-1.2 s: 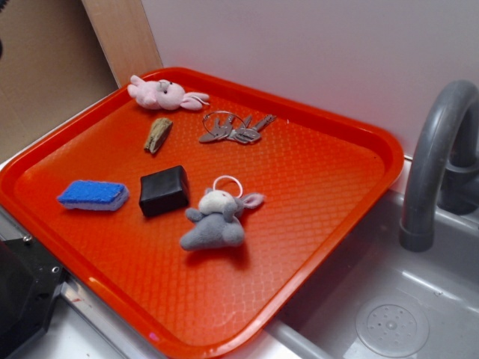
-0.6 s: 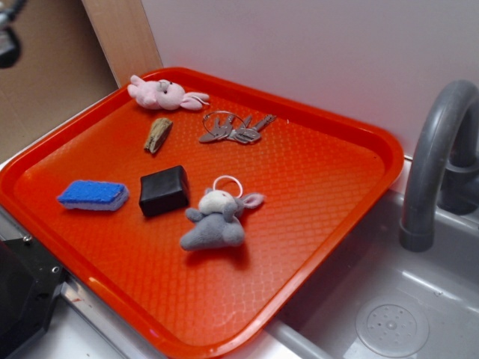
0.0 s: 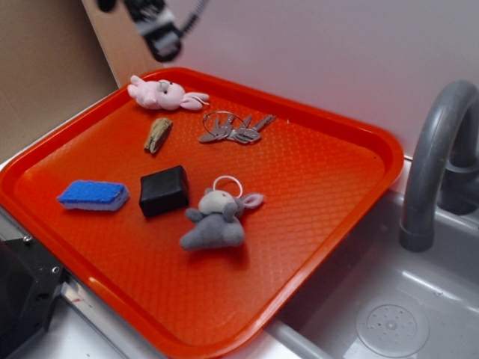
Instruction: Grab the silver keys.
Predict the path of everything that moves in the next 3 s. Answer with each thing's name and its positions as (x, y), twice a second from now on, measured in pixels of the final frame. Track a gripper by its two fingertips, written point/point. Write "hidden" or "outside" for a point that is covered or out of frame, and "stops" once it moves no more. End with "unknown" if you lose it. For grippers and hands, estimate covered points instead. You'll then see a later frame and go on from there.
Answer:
silver keys on a ring: (235, 129) (235, 129) (235, 129) (235, 129) (232, 129) (208, 83) (130, 28)
robot's right gripper: (143, 5)/(165, 43) (227, 57)/(226, 105) (239, 107)/(234, 152) (232, 118)/(231, 144) (228, 126)/(229, 139) (198, 58)/(205, 70) outside

